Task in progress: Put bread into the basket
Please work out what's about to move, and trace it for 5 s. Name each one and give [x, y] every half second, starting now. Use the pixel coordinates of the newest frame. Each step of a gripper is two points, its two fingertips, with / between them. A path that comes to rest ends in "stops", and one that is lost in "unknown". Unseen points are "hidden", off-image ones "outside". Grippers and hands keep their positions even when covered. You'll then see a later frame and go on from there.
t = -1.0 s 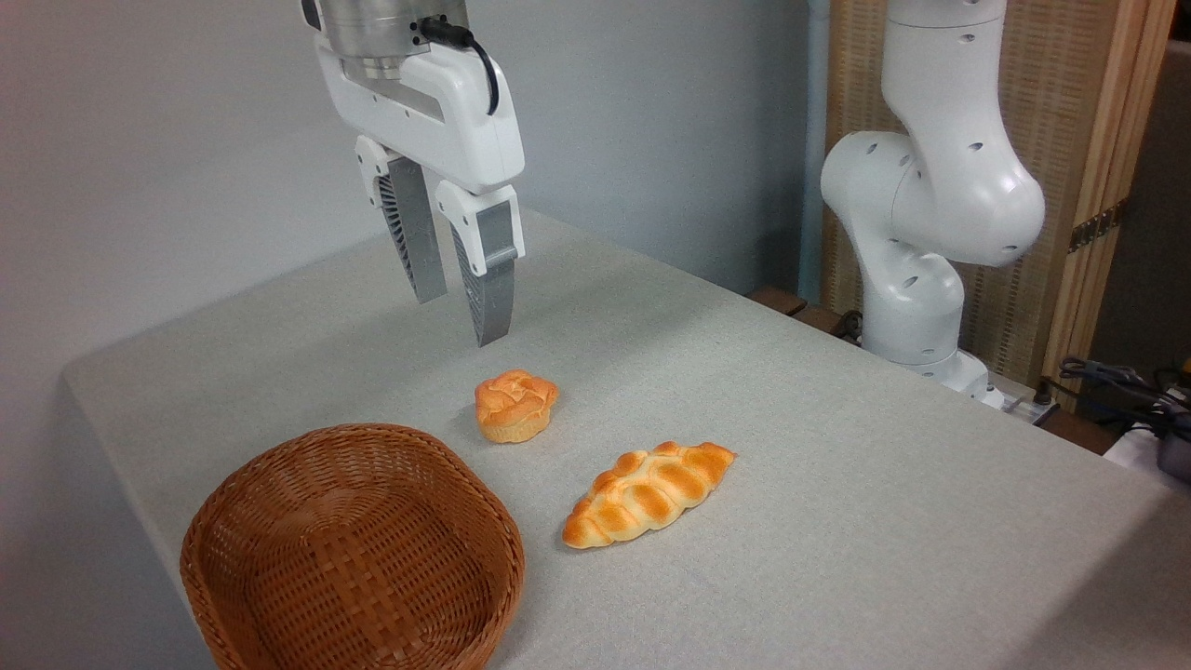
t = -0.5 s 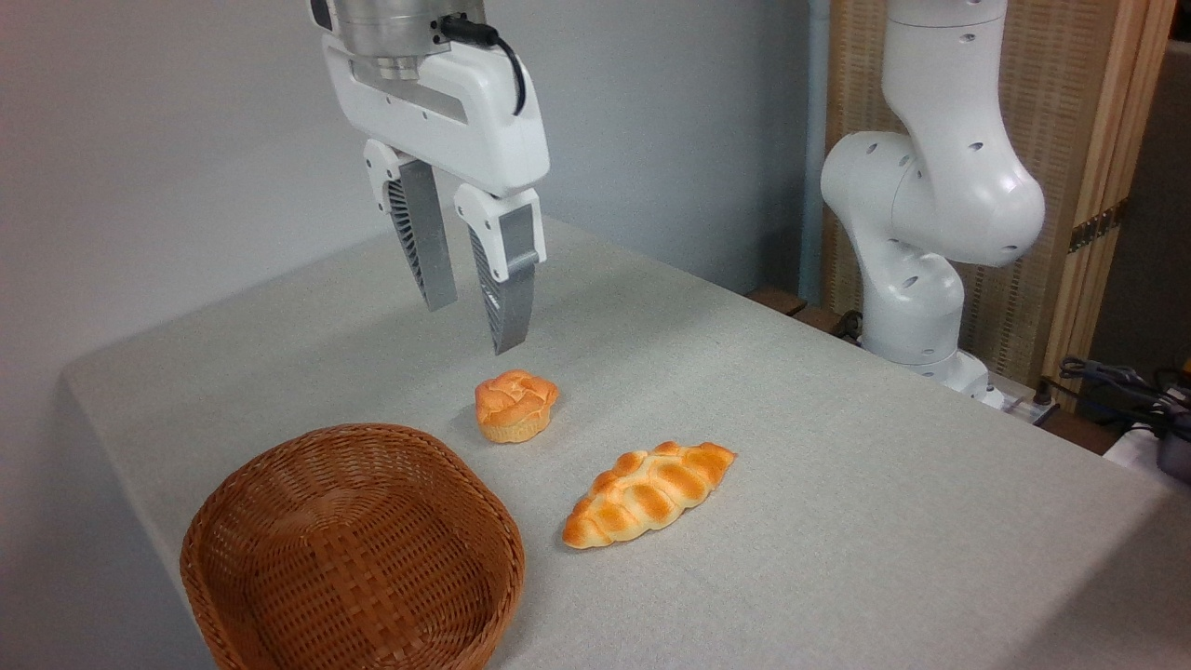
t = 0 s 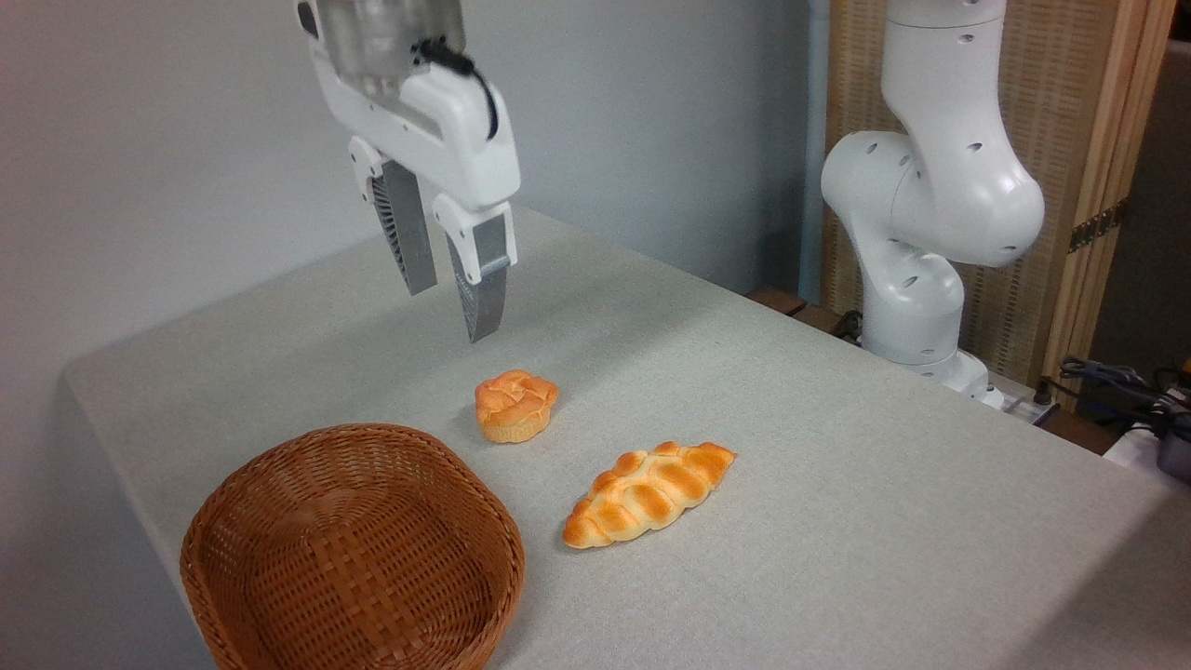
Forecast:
small round bread roll: [515, 406] [515, 406] [515, 406] [515, 406] [515, 406] [515, 406] [515, 406] [495, 381] [446, 383] [329, 497] [321, 518]
white gripper with gray fingers: [484, 337]/[422, 289] [488, 372]/[450, 329] [502, 396]/[471, 352] [515, 421]/[491, 374] [514, 414]/[496, 380] [512, 409]/[500, 386] [509, 402]/[502, 390] [488, 373]/[482, 363] [440, 374]/[433, 362] [320, 490]/[318, 475] [315, 510]/[312, 489]

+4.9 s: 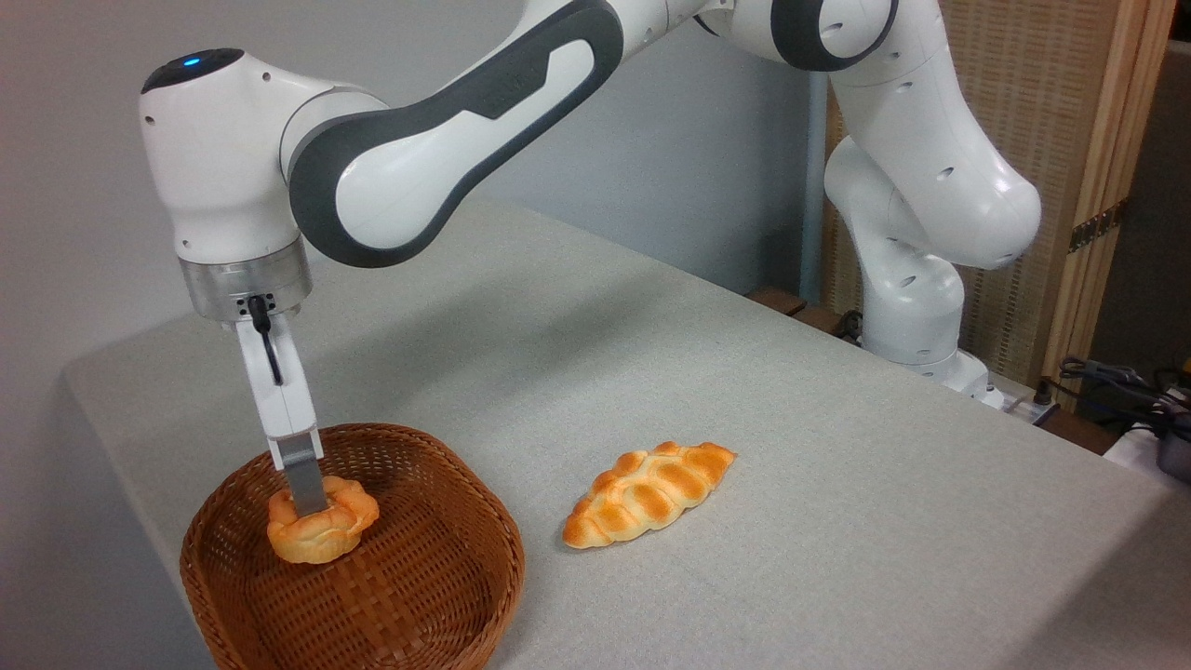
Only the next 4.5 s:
white gripper with gray fingers: [311, 514]/[311, 497] [331, 494]/[316, 458] [370, 420]/[328, 367] [436, 362]/[380, 307] [512, 339]/[454, 292] stops

